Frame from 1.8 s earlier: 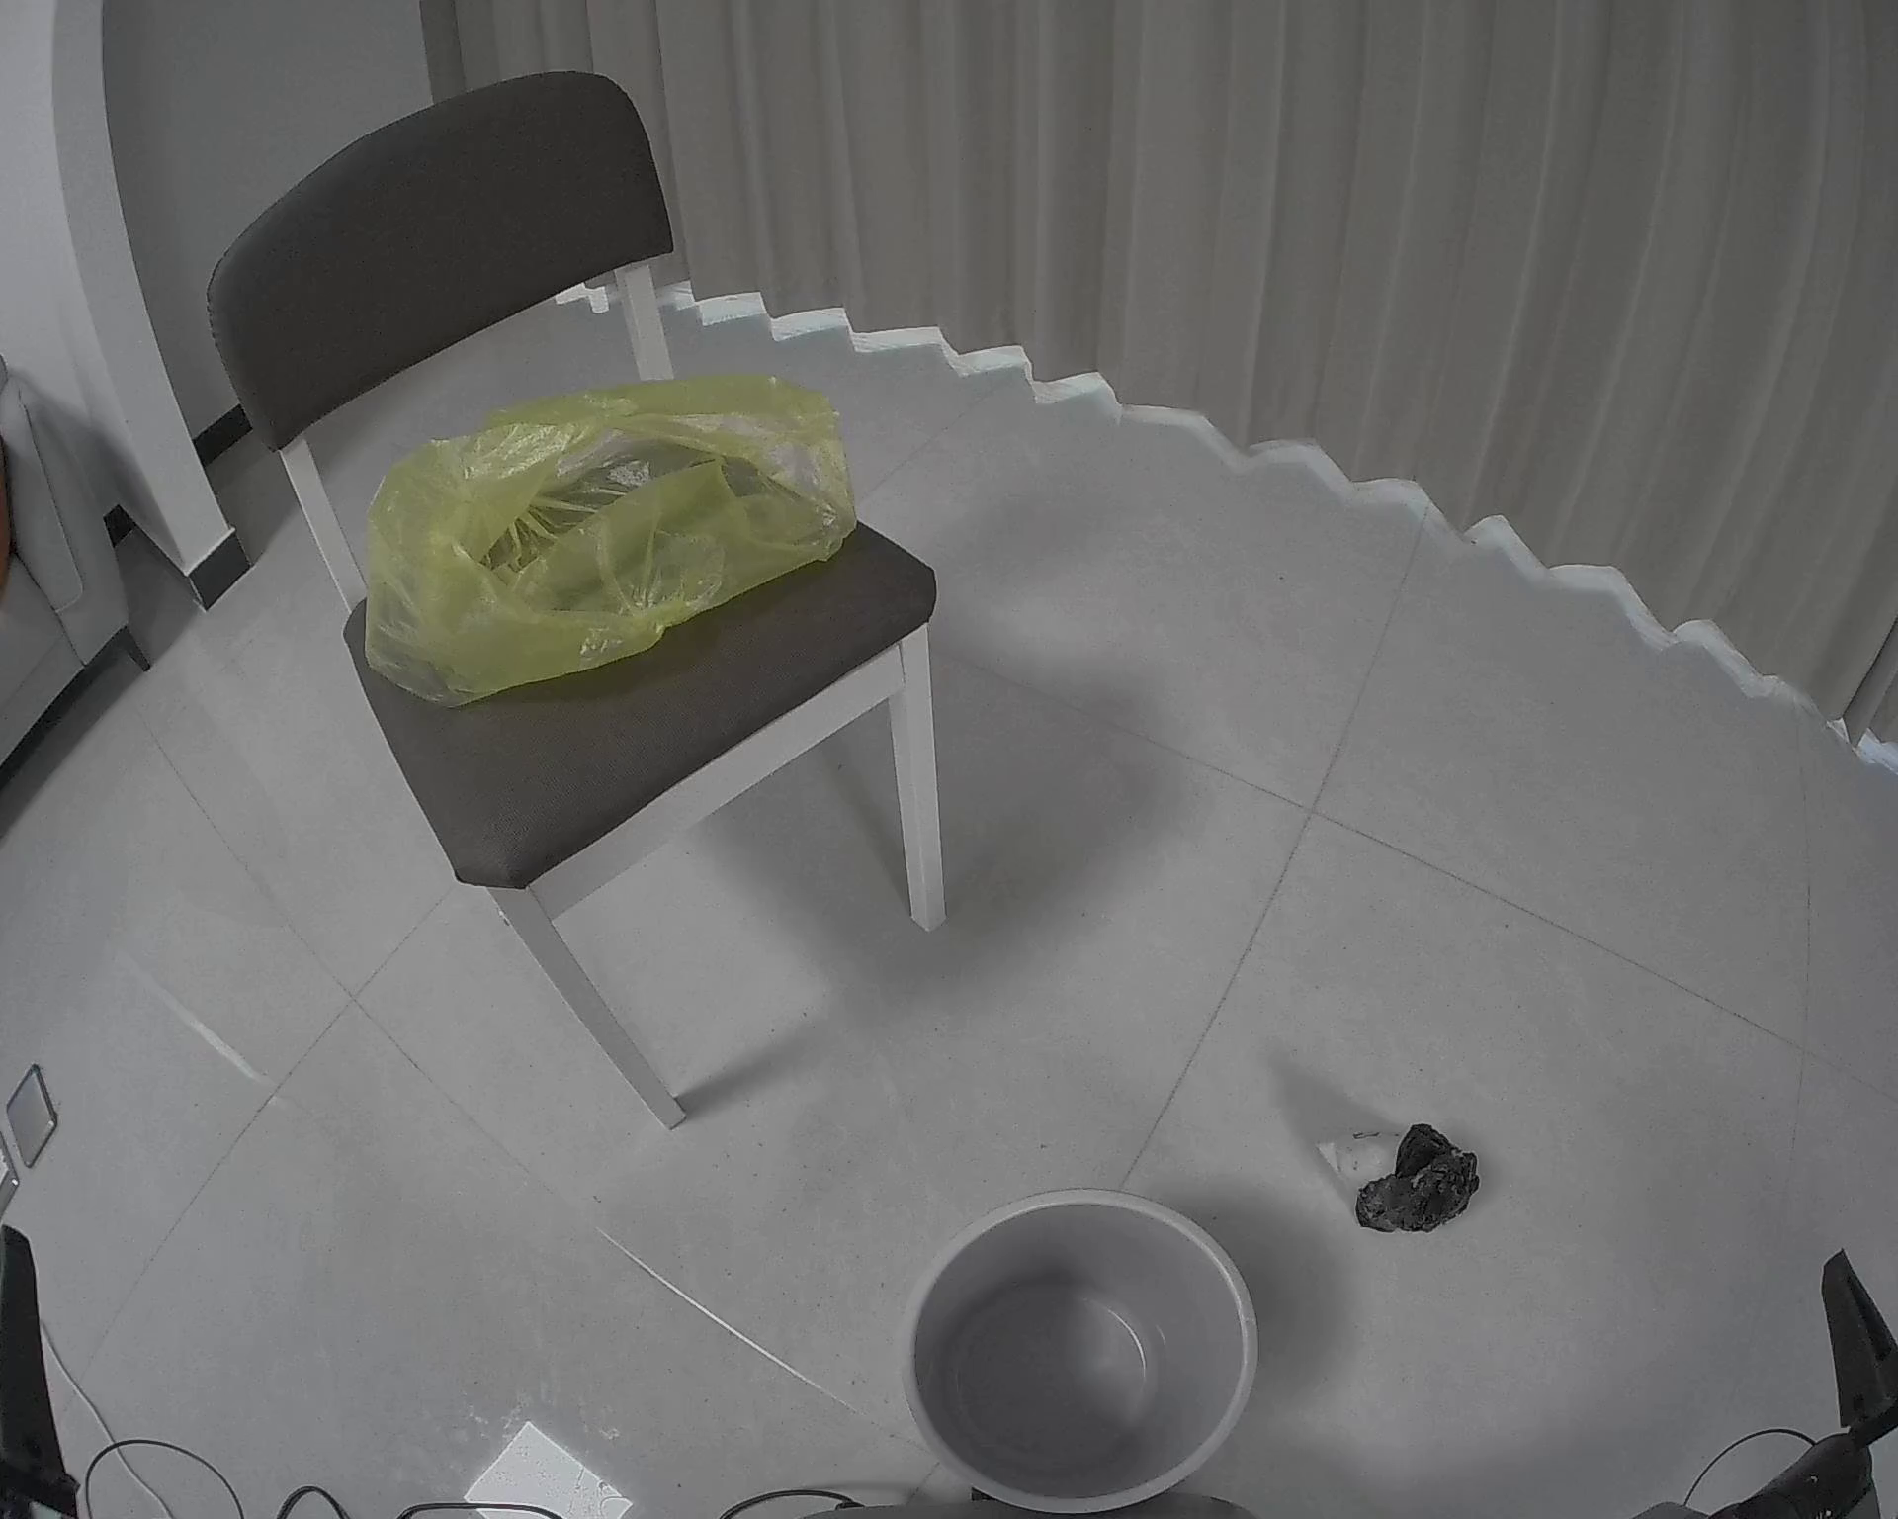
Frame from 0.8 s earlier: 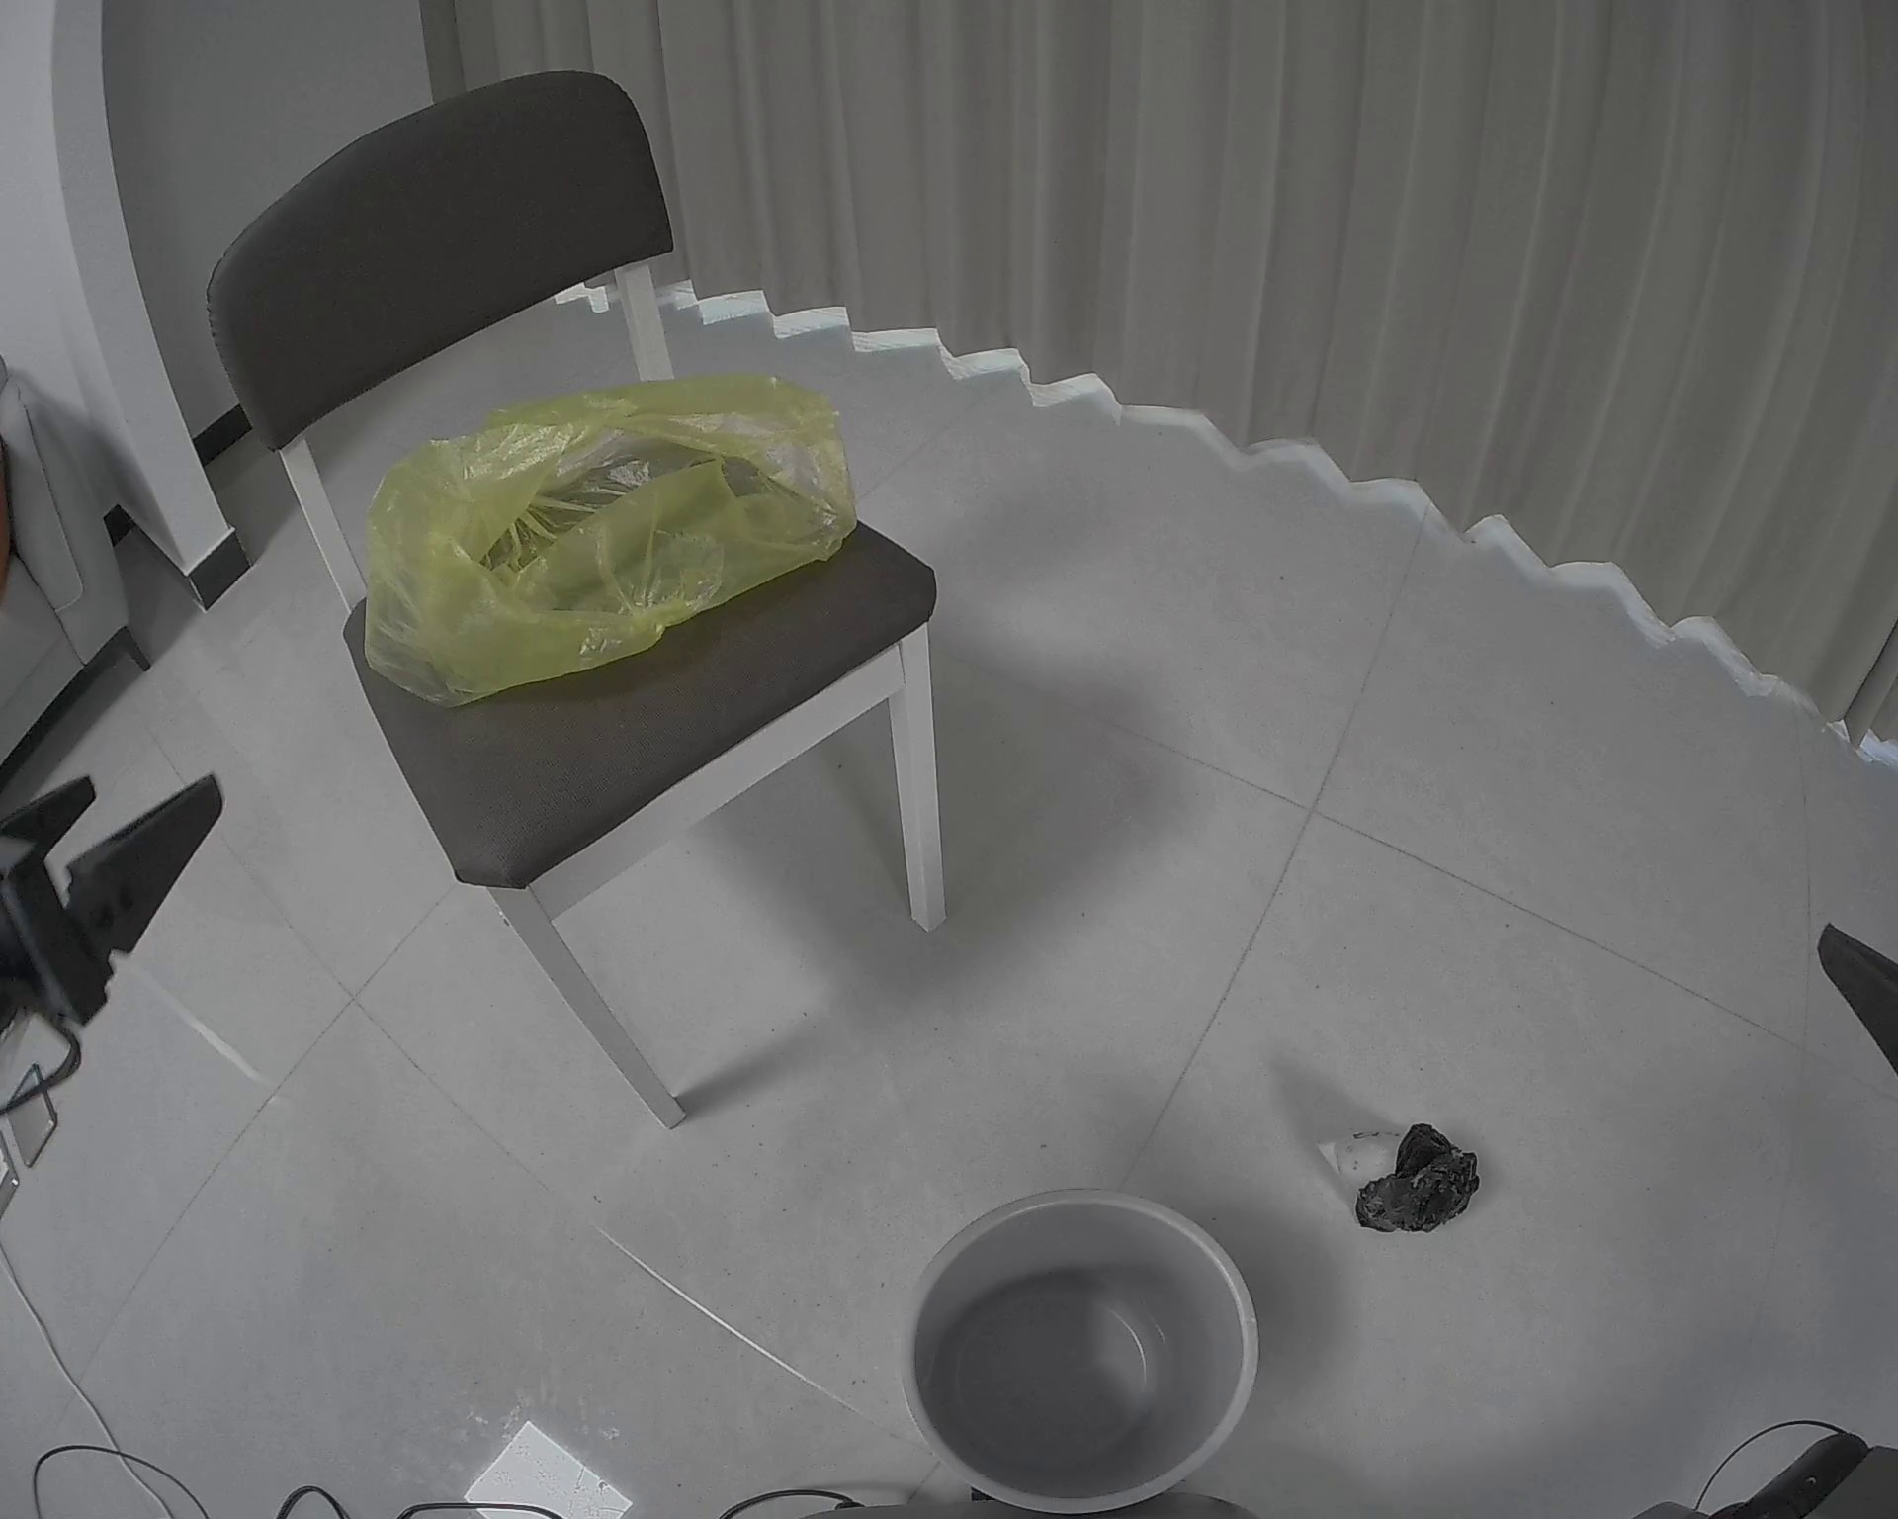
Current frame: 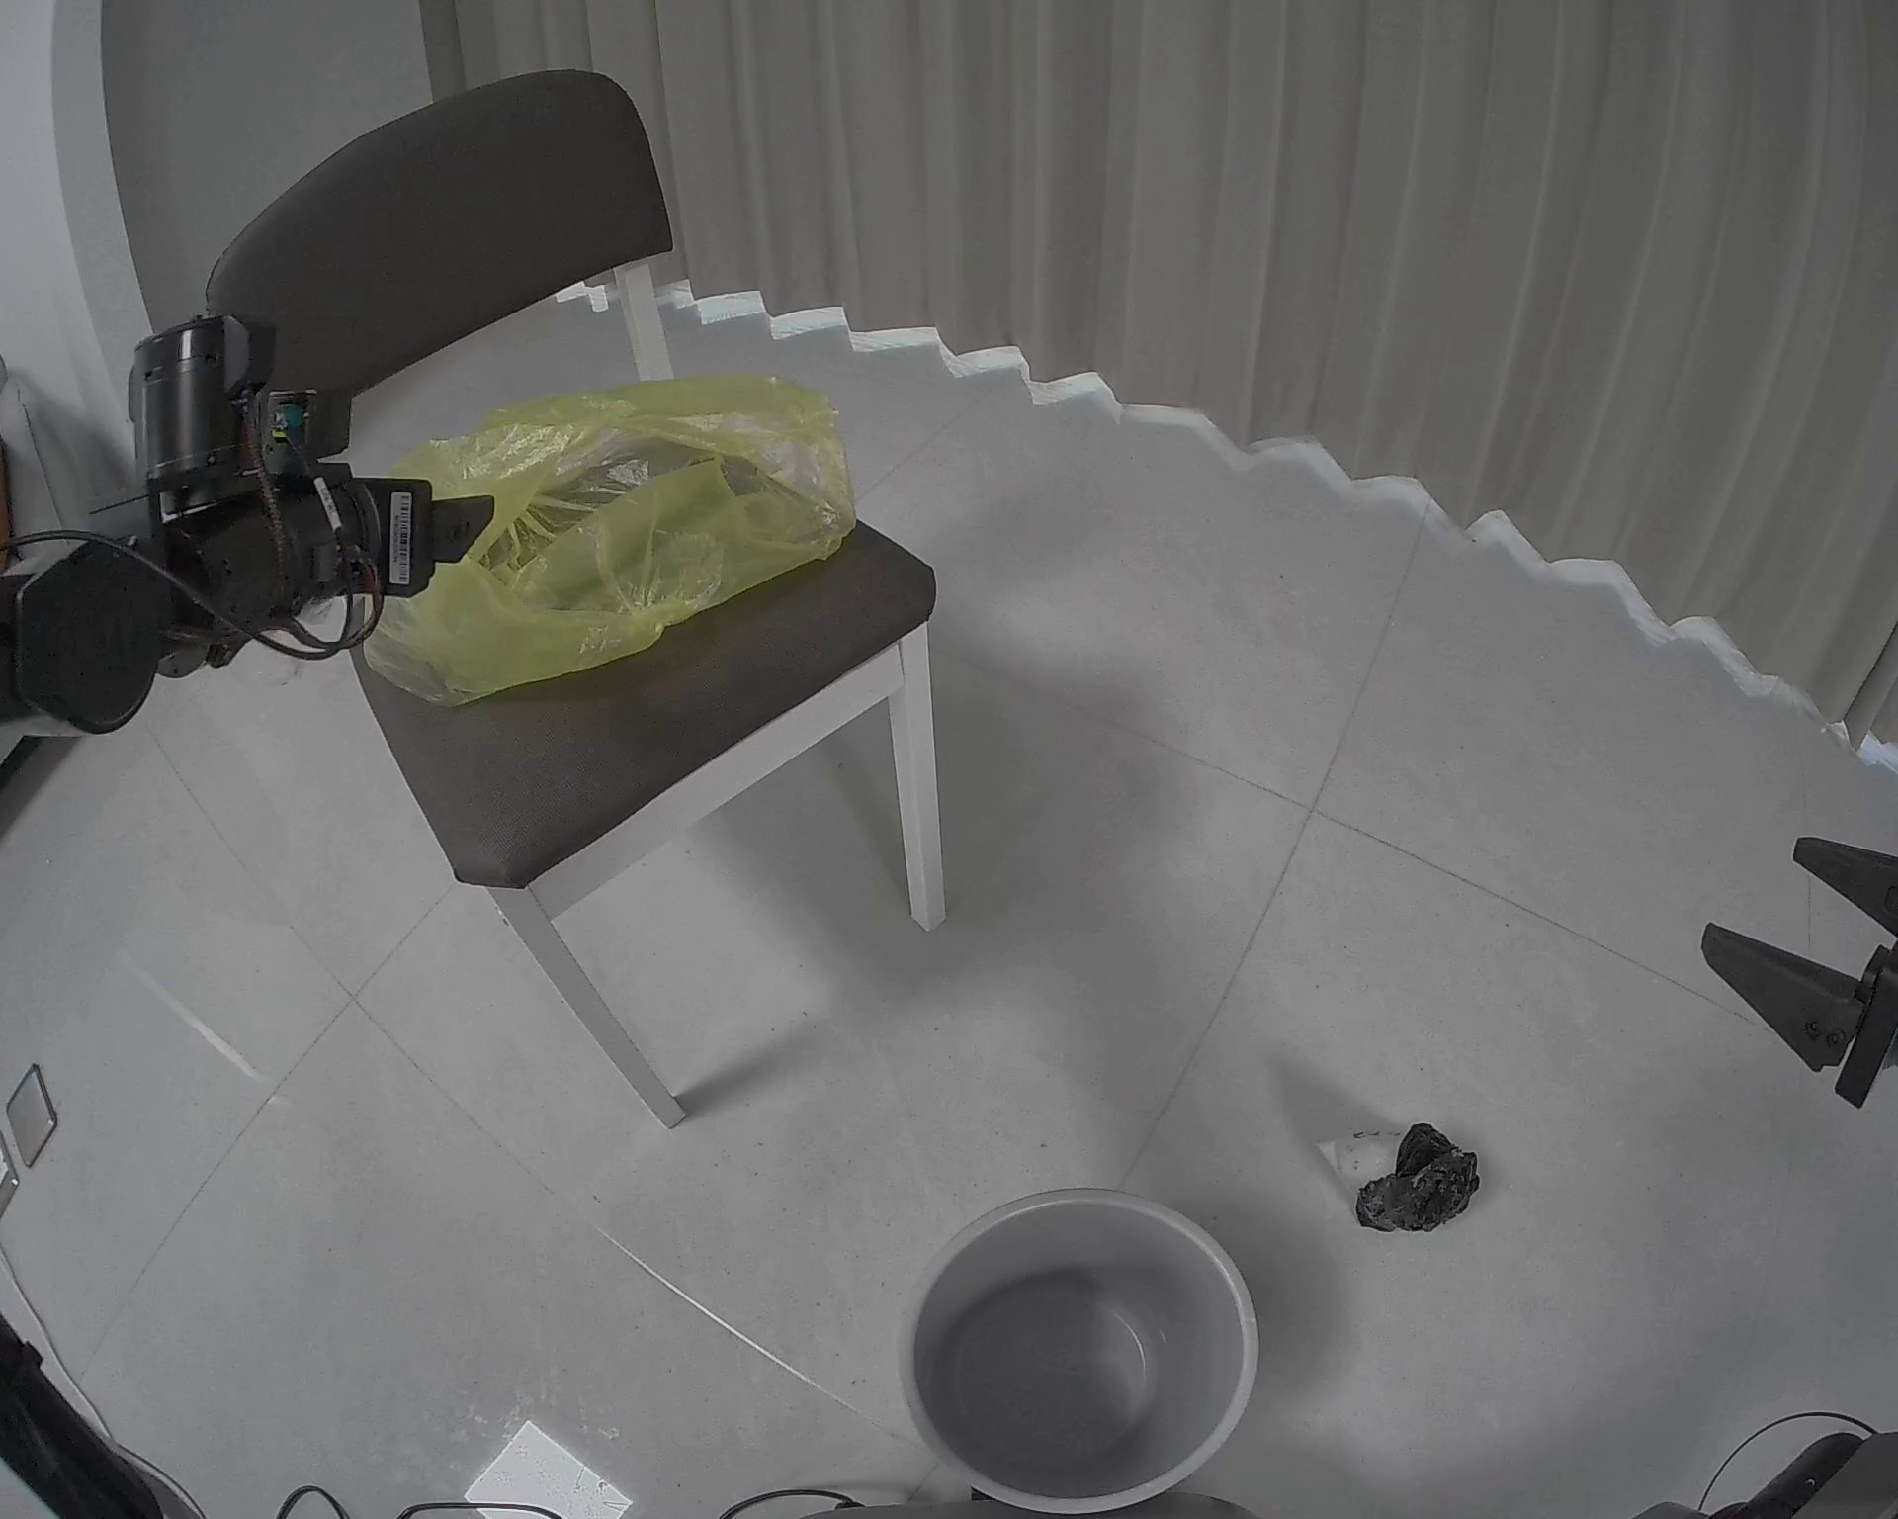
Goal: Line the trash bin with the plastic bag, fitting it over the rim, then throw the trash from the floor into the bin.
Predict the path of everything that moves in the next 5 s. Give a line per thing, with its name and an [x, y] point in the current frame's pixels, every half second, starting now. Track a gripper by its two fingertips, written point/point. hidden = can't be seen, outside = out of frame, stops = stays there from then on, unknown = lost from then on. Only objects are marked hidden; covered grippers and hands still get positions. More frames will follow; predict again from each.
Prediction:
yellow plastic bag: [605, 537] [605, 537] [605, 537] [605, 543] [569, 511] [683, 619] [862, 700] [884, 706] [862, 714] [862, 737] [924, 886]
robot's left gripper: [349, 511]/[489, 523] [345, 535]/[474, 544] [380, 530]/[486, 537] [433, 545]/[440, 546] [449, 395]/[455, 396] [574, 257]/[578, 258] [663, 357]/[668, 362] [681, 355]/[685, 360] [668, 335]/[671, 341] [658, 349]/[661, 355] [646, 661]/[651, 670]
robot's right gripper: [1710, 937]/[1797, 859] [1698, 943]/[1786, 867] [1693, 945]/[1782, 870] [1692, 944]/[1781, 870] [1687, 904]/[1765, 842] [1616, 756]/[1691, 738] [1529, 724]/[1611, 710] [1448, 698]/[1532, 685] [1318, 816]/[1420, 784] [1267, 871]/[1342, 846] [1331, 939]/[1337, 936]

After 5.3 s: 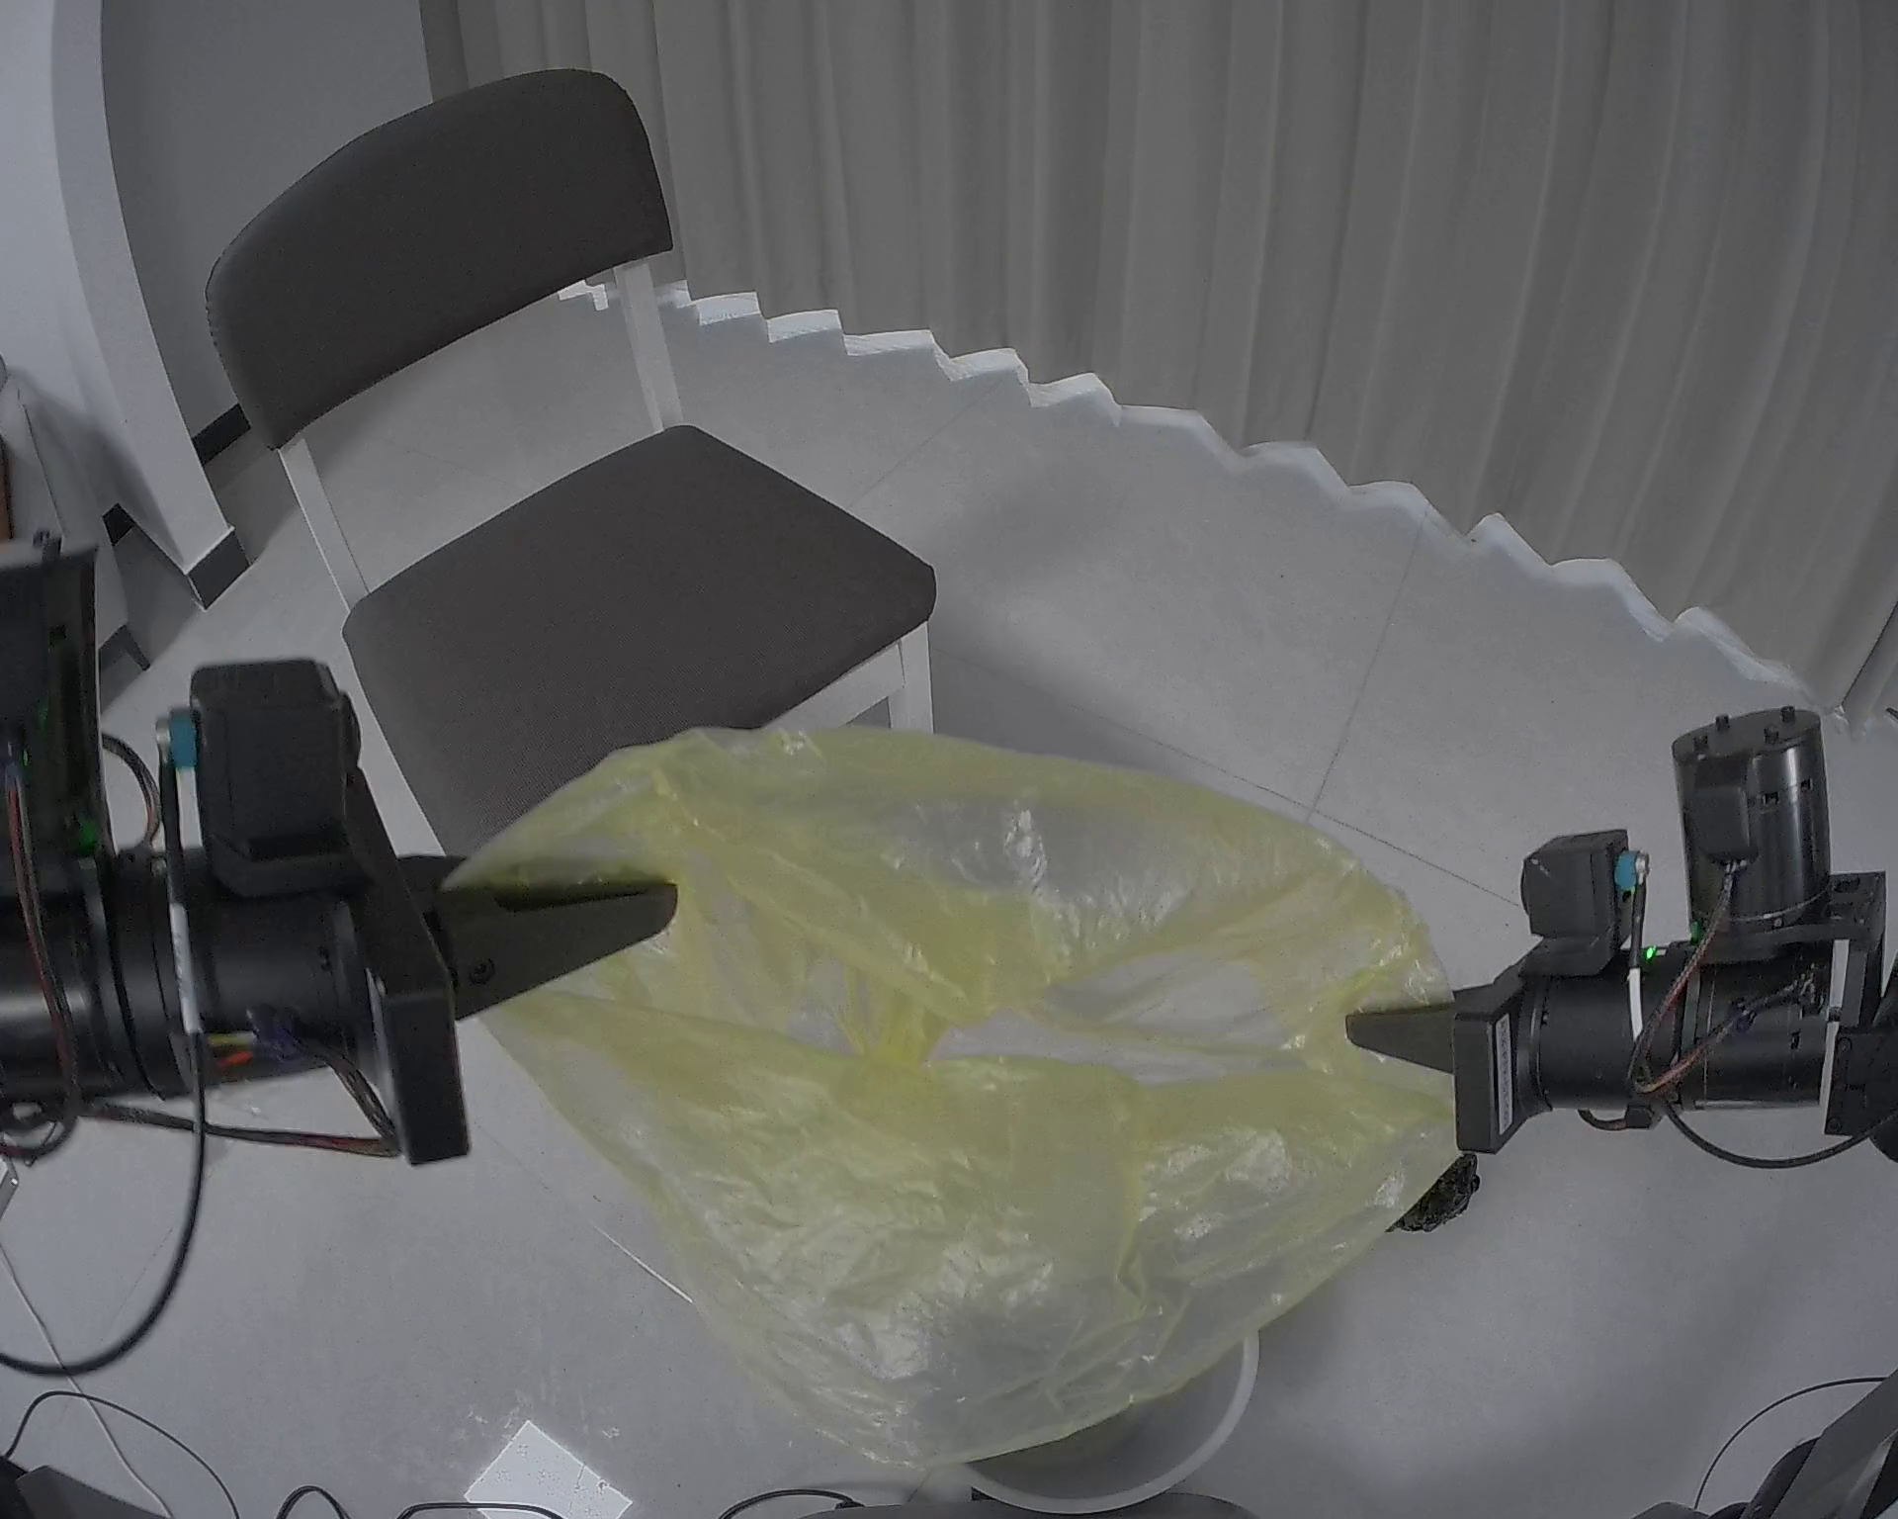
yellow plastic bag: [985, 1068] [1032, 1169] [1079, 1270] [1072, 1333] [1066, 1337] [1068, 1325] [1082, 1307] [1097, 1288] [1065, 1338] [1065, 1314] [1074, 1323]
robot's left gripper: [666, 910]/[673, 918] [822, 1018]/[830, 1024] [897, 1190]/[904, 1195] [881, 1303]/[888, 1307] [897, 1311]/[903, 1314] [893, 1275]/[899, 1278] [901, 1251]/[907, 1254] [912, 1226]/[918, 1228] [883, 1299]/[889, 1301] [898, 1227]/[904, 1229] [895, 1244]/[901, 1245]
robot's right gripper: [1355, 1034]/[1361, 1030] [1353, 1192]/[1358, 1188] [1319, 1275]/[1325, 1271] [1258, 1331]/[1263, 1327] [1240, 1345]/[1245, 1341] [1248, 1307]/[1253, 1303] [1278, 1262]/[1283, 1259] [1306, 1245]/[1312, 1242] [1261, 1318]/[1266, 1314] [1268, 1308]/[1273, 1305] [1239, 1326]/[1347, 1241]

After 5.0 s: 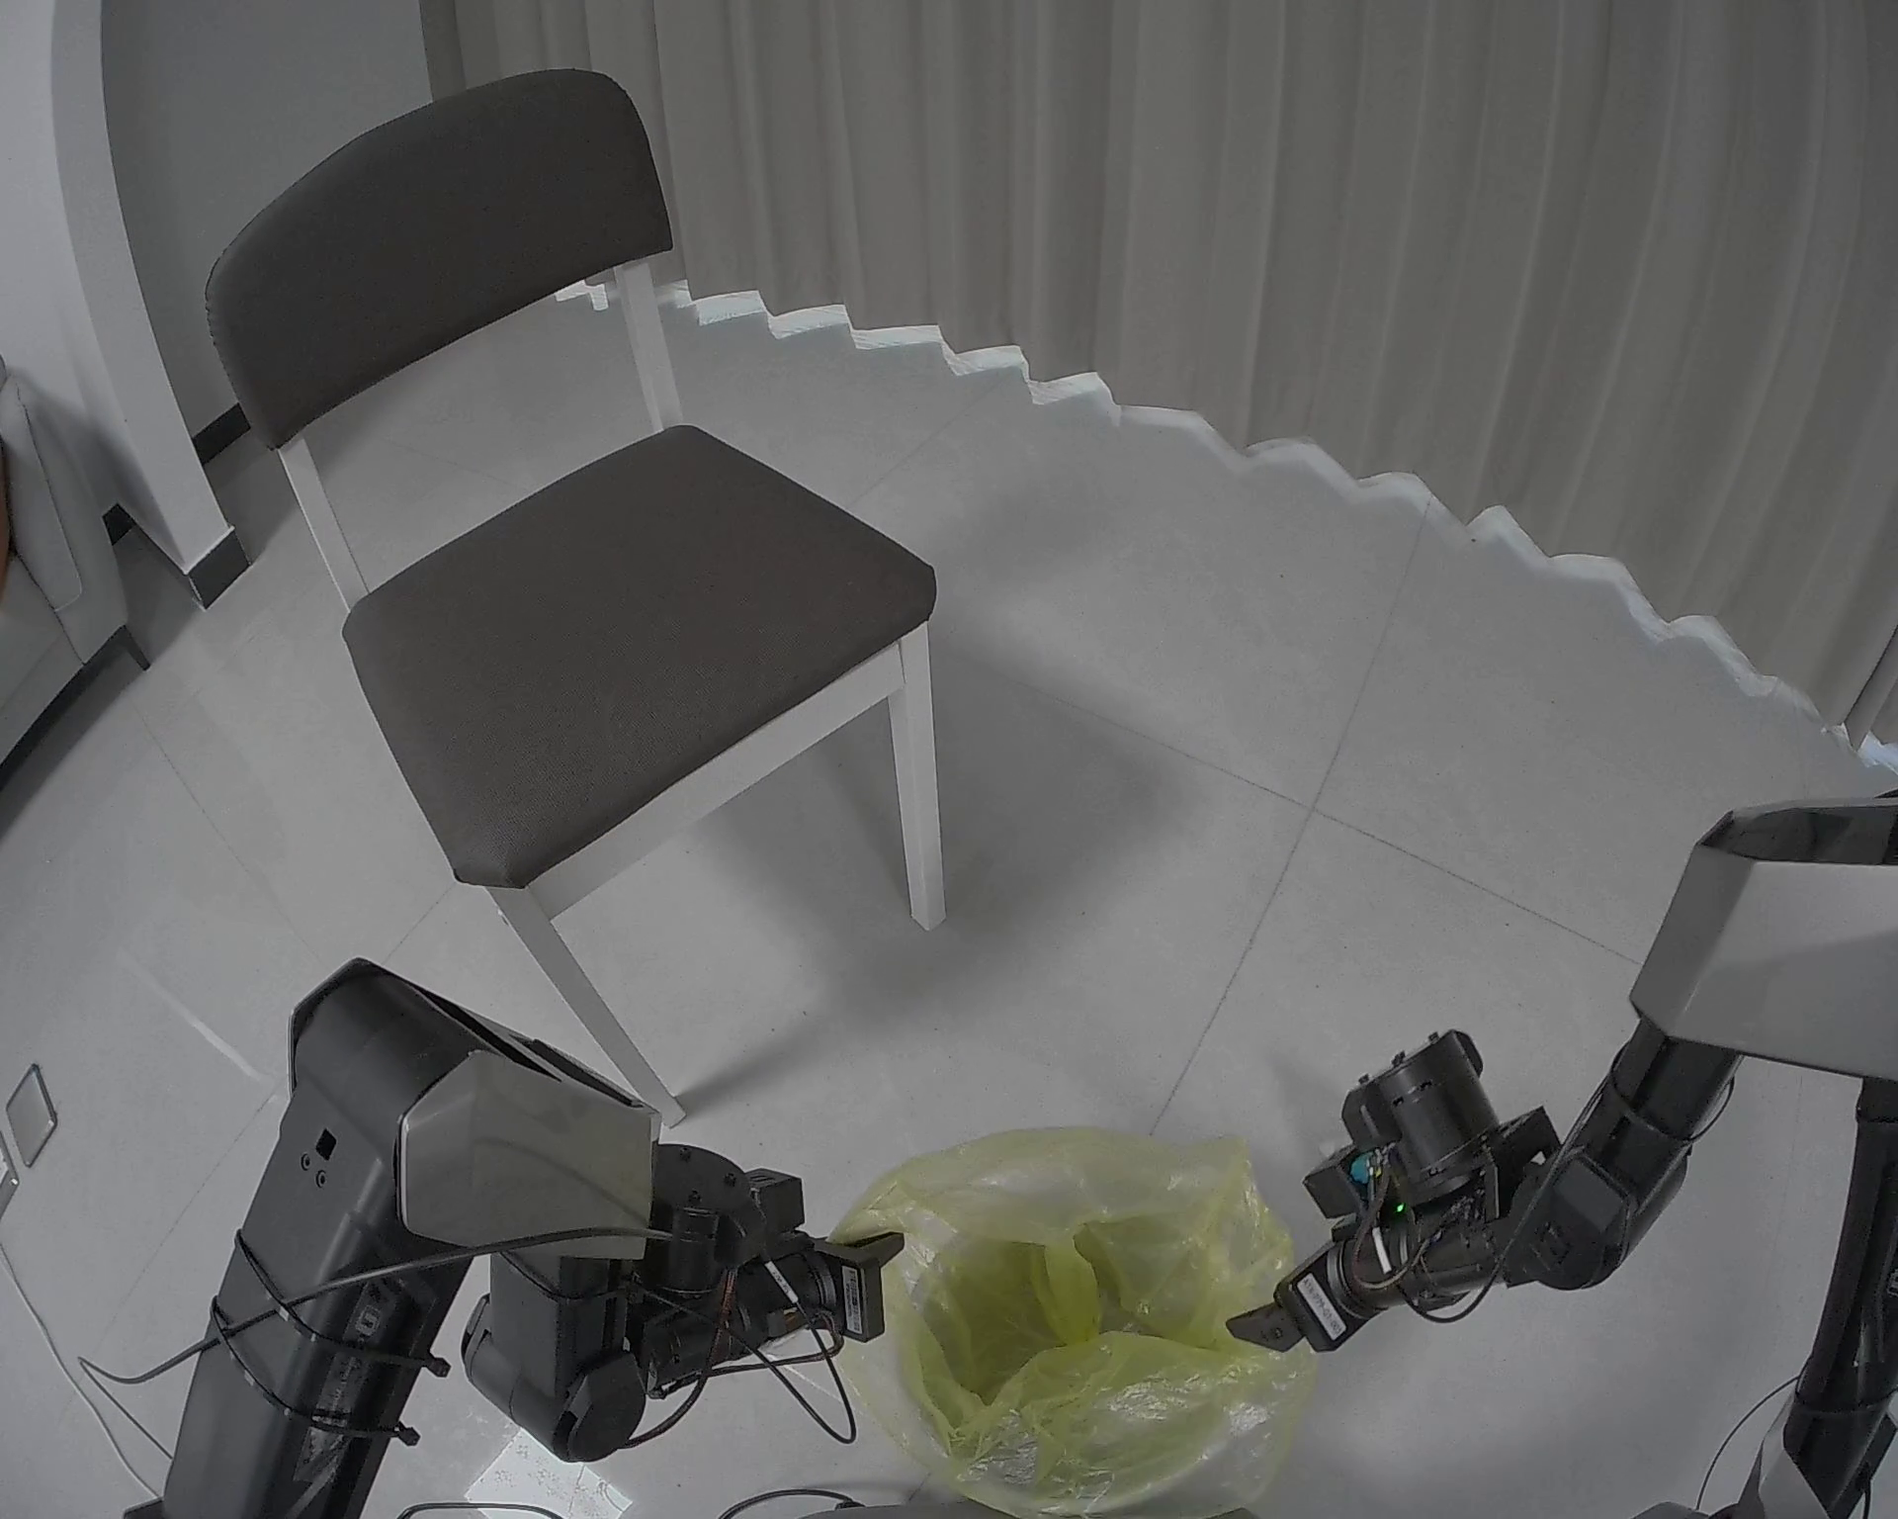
yellow plastic bag: [1074, 1323] [1088, 1300] [1079, 1329] [1082, 1324] [1082, 1303] [1082, 1268] [1075, 1306] [1066, 1341] [1062, 1337] stops
robot's left gripper: [895, 1244]/[901, 1245] [894, 1249]/[900, 1251] [887, 1273]/[893, 1274] [897, 1237]/[903, 1239] [904, 1211]/[910, 1213] [887, 1187]/[893, 1189] [883, 1208]/[889, 1209] [864, 1273]/[870, 1275] [851, 1279]/[858, 1281] [796, 1280]/[898, 1314] [717, 1279]/[846, 1318]
robot's right gripper: [1239, 1326]/[1347, 1241] [1219, 1228]/[1327, 1146] [1272, 1295]/[1373, 1199] [1196, 1177]/[1300, 1095] [1158, 1196]/[1235, 1136] [1205, 1114]/[1211, 1110] [1201, 1159]/[1206, 1154] [1183, 1227]/[1209, 1206] [1166, 1193]/[1272, 1111] [1106, 1300]/[1208, 1194] [1073, 1421]/[1164, 1301]

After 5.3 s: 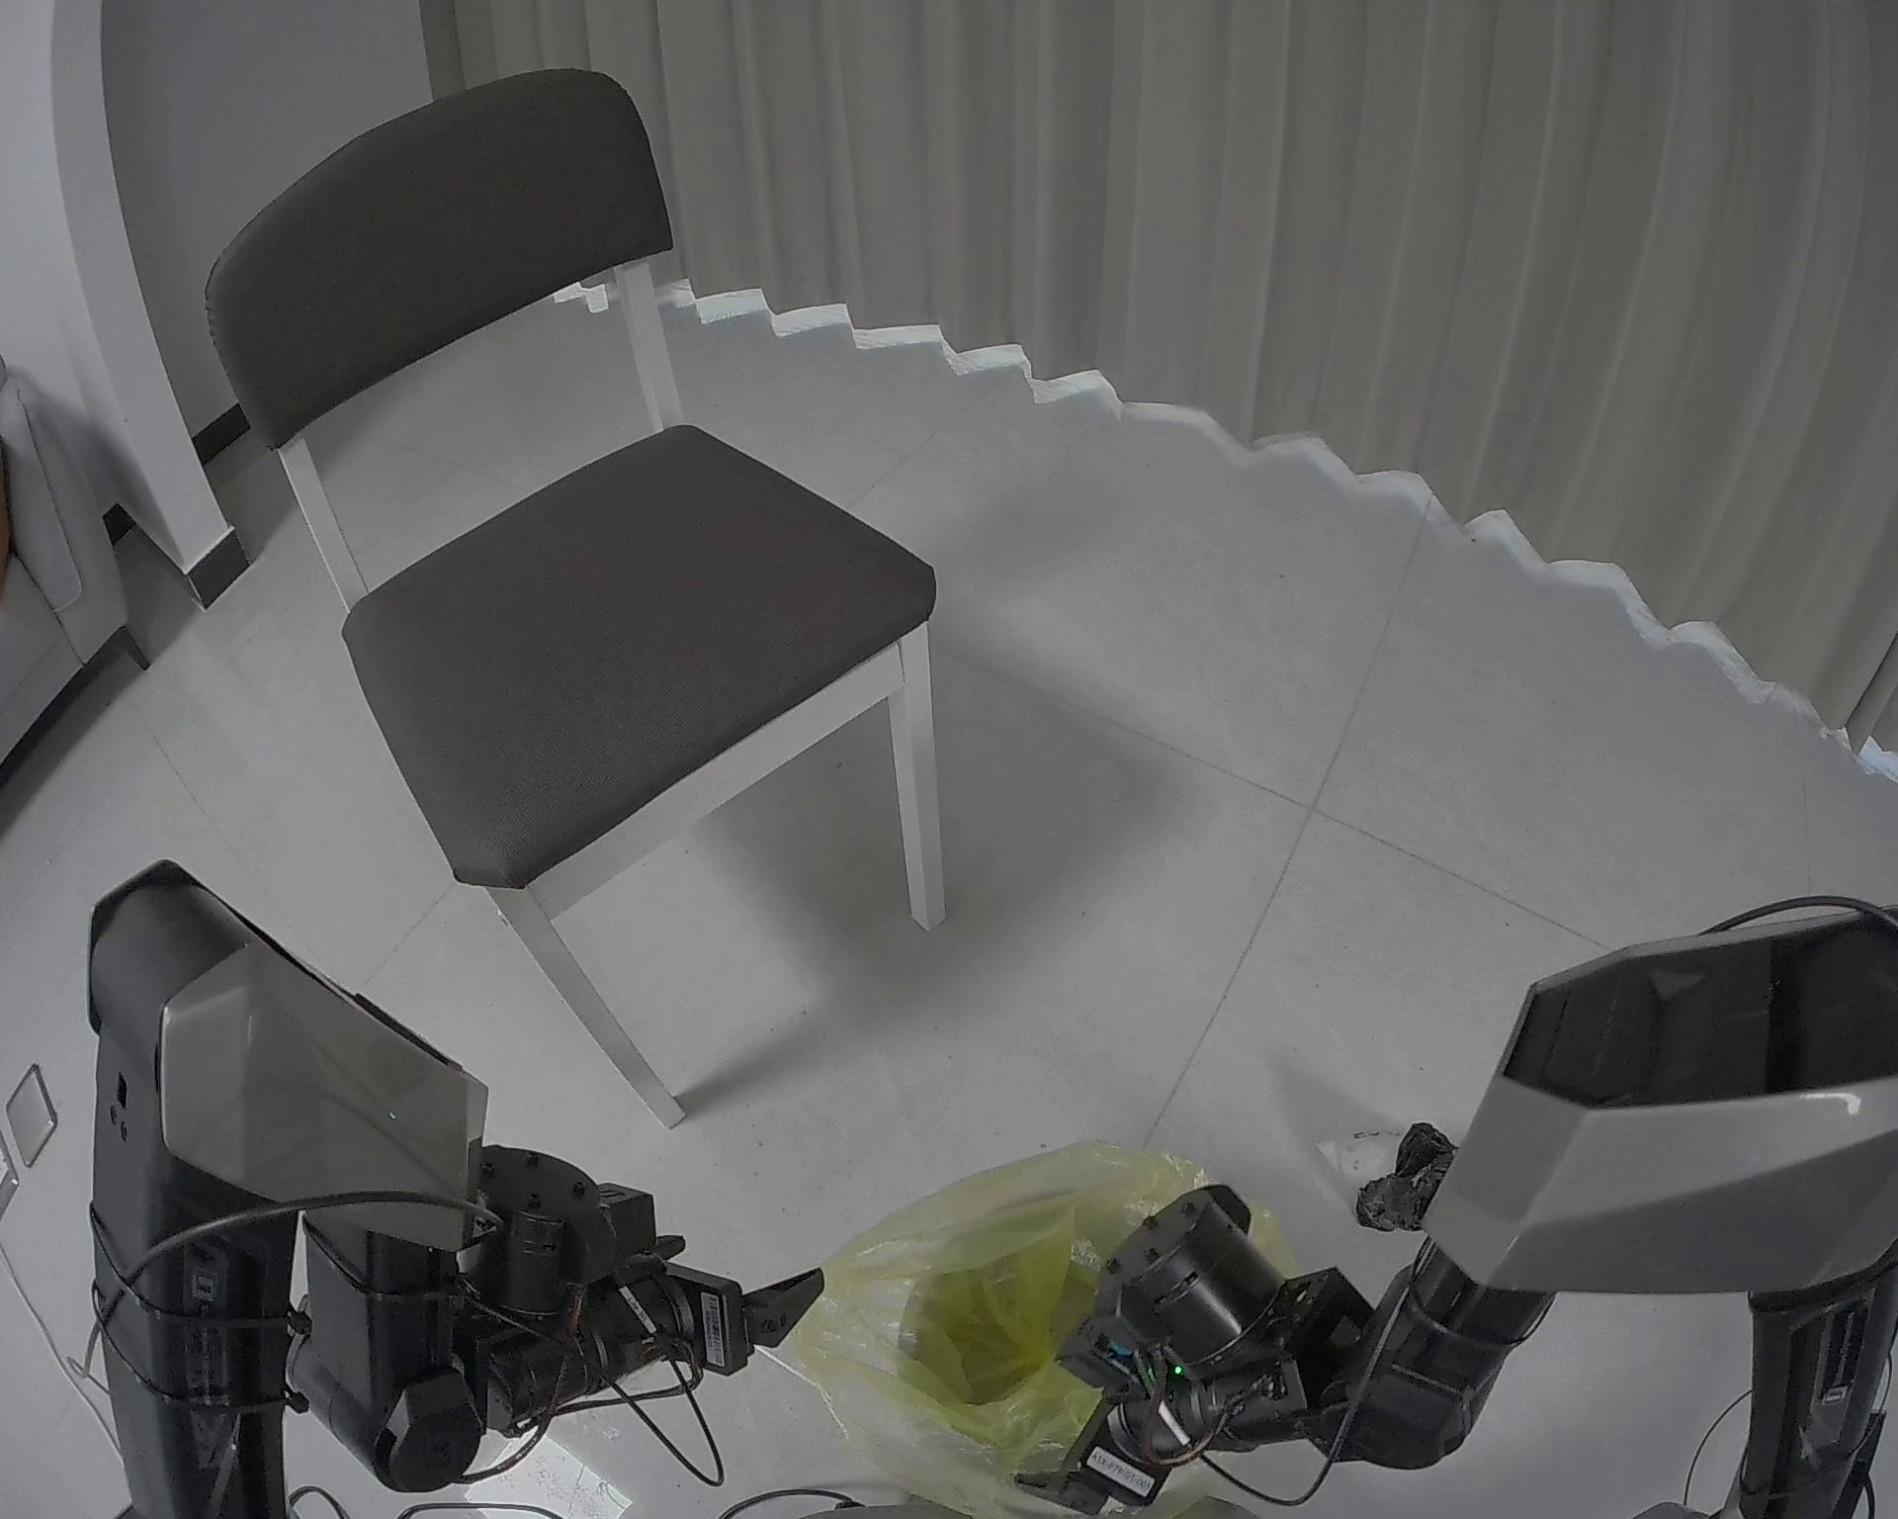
robot's left gripper: [685, 1252]/[817, 1289] [688, 1230]/[821, 1267] [690, 1226]/[823, 1260] [688, 1219]/[821, 1251] [690, 1219]/[823, 1251] [691, 1216]/[826, 1247] [702, 1212]/[837, 1244] [787, 1211]/[923, 1252] [788, 1222]/[923, 1263] [768, 1200]/[902, 1247] [732, 1211]/[853, 1270]
robot's right gripper: [1028, 1478]/[1109, 1354] outside/[998, 1410] outside/[927, 1456] [950, 1351]/[1037, 1219] [919, 1411]/[971, 1274] [905, 1459]/[950, 1322] [1032, 1264]/[1116, 1137] [1065, 1155]/[1162, 1042] [1052, 1203]/[1140, 1090] [1073, 1197]/[1166, 1076] [1197, 1146]/[1300, 1027]

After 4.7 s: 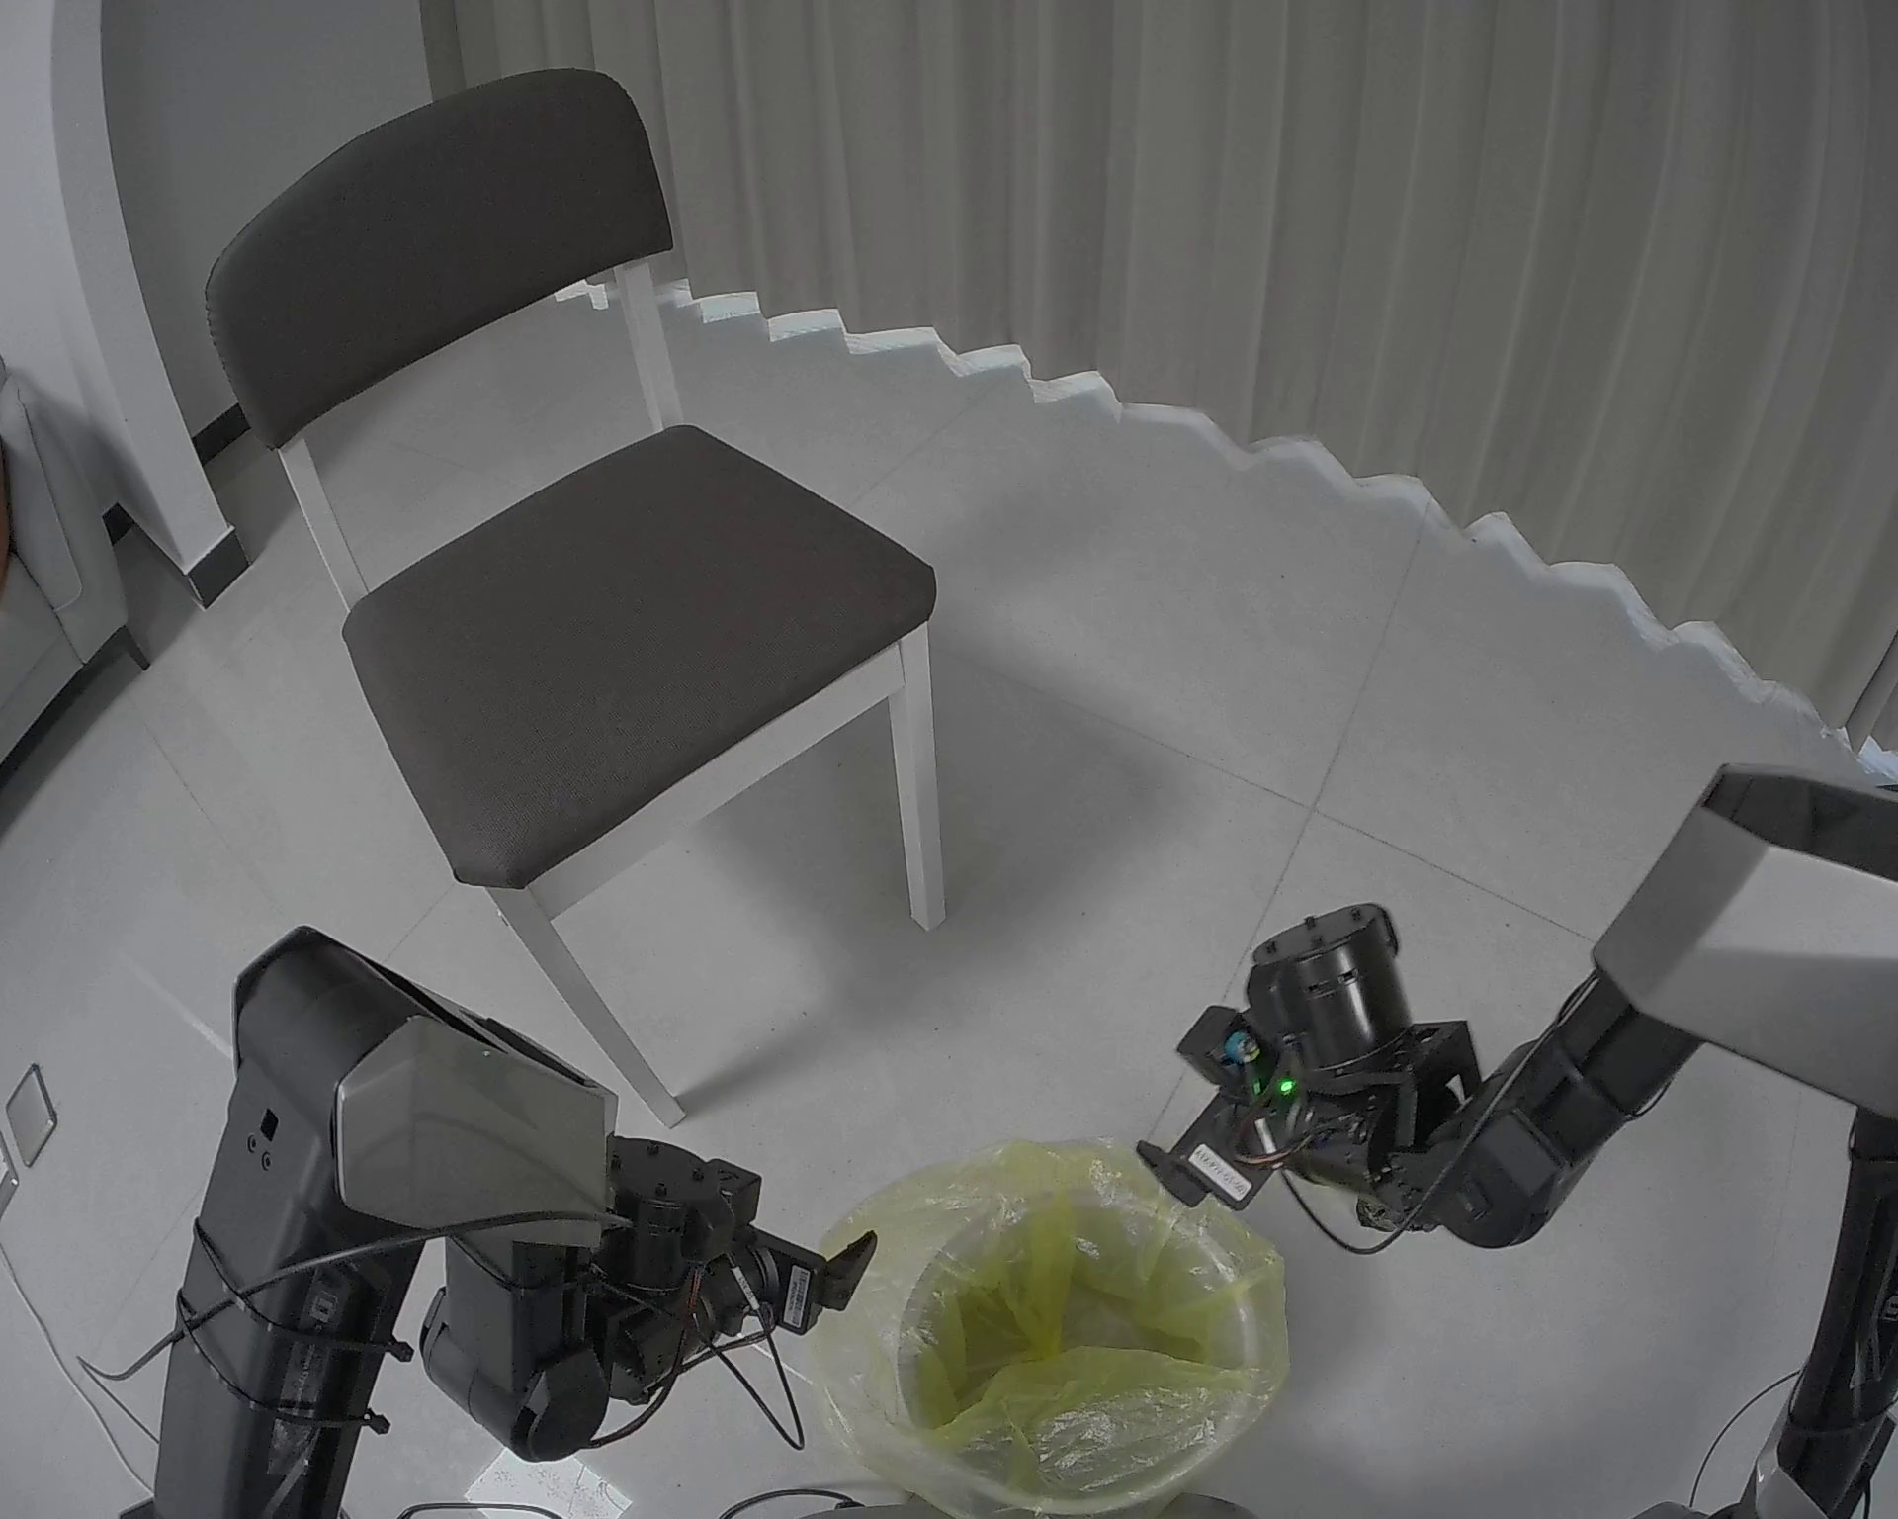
yellow plastic bag: [1053, 1335] [1053, 1335] [1053, 1335] [1051, 1332] [1047, 1326] [1041, 1313] [1040, 1240] [1060, 1159] stops
gray round trash bin: [1079, 1350] [1079, 1350] [1079, 1350] [1077, 1347] [1072, 1340] [1065, 1325] [1061, 1250] [1075, 1177] stops
robot's right gripper: [1146, 1148]/[1247, 1027] [1210, 1185]/[1310, 1067] [1193, 1247]/[1289, 1140] [1151, 1262]/[1241, 1160] [1140, 1251]/[1221, 1157] [1169, 1219]/[1180, 1206] [1157, 1141]/[1168, 1128] [1173, 1073]/[1214, 1038] [1172, 1071]/[1268, 992] [1059, 1170]/[1152, 1066] [1020, 1183]/[1101, 1079]

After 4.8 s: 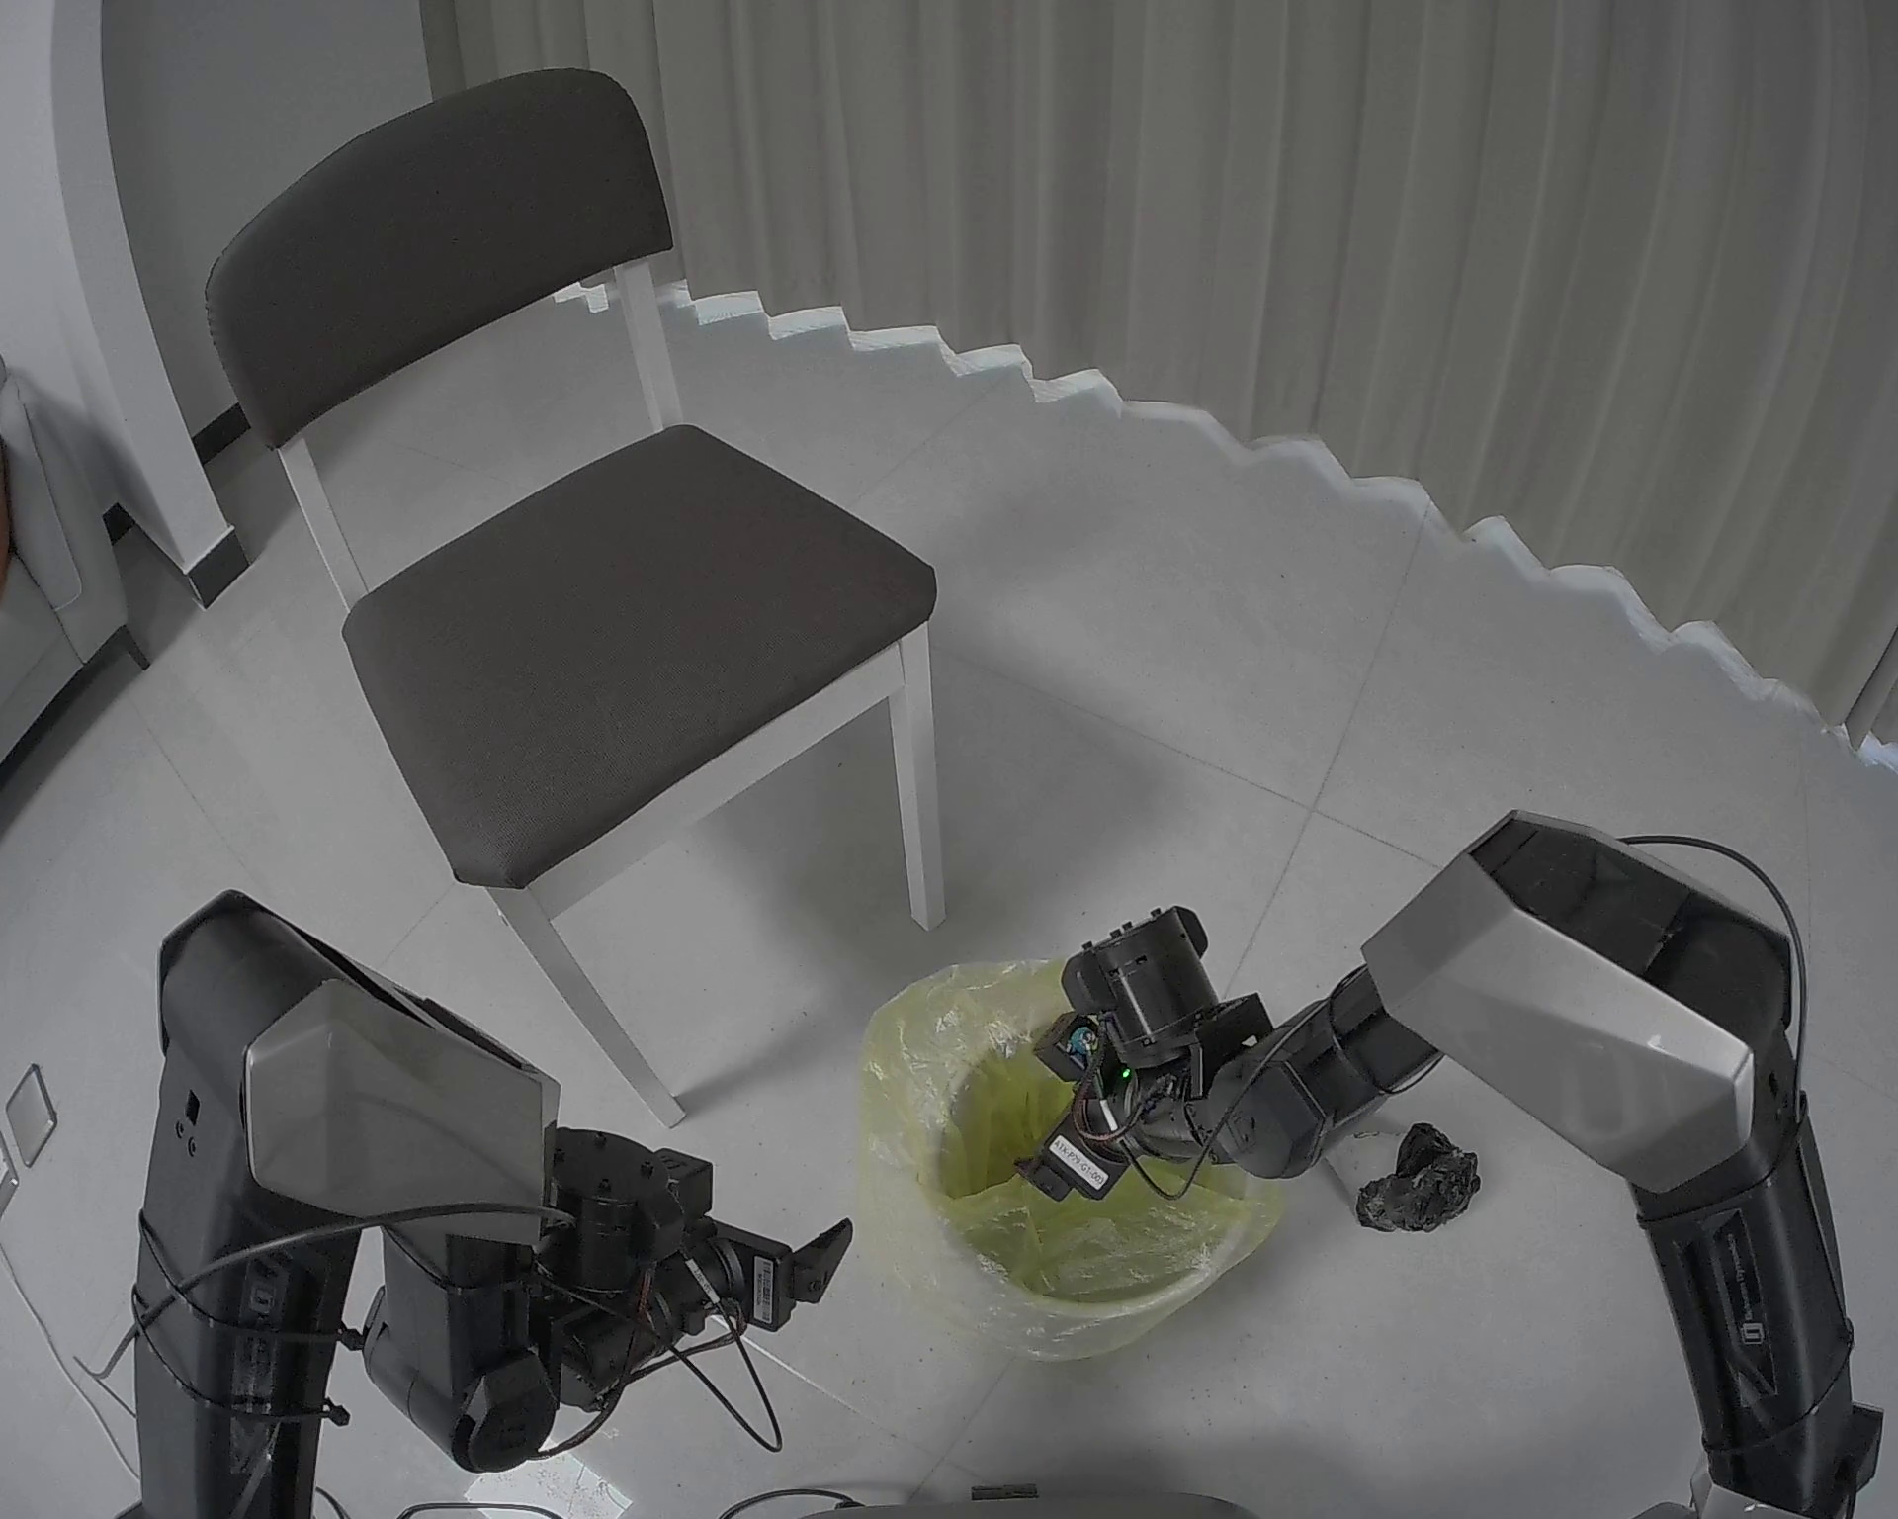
robot's left gripper: [709, 1192]/[845, 1239] [711, 1186]/[847, 1233] [721, 1173]/[856, 1217] [731, 1133]/[865, 1172] [769, 1074]/[898, 1106] [778, 1049]/[896, 1082] [819, 966]/[932, 1002] [846, 1017]/[953, 1055] [829, 954]/[943, 982] [781, 942]/[902, 967] [764, 955]/[889, 979]
robot's right gripper: [1025, 1164]/[1113, 1062] [1008, 1254]/[1081, 1142] [994, 1306]/[1065, 1183] [966, 1331]/[1030, 1205] [966, 1340]/[1039, 1215] [990, 1259]/[1084, 1119] [1100, 1121]/[1214, 988] [1202, 1058]/[1315, 946] [1247, 1036]/[1357, 939] [1325, 1040]/[1426, 973] [1357, 996]/[1448, 946]

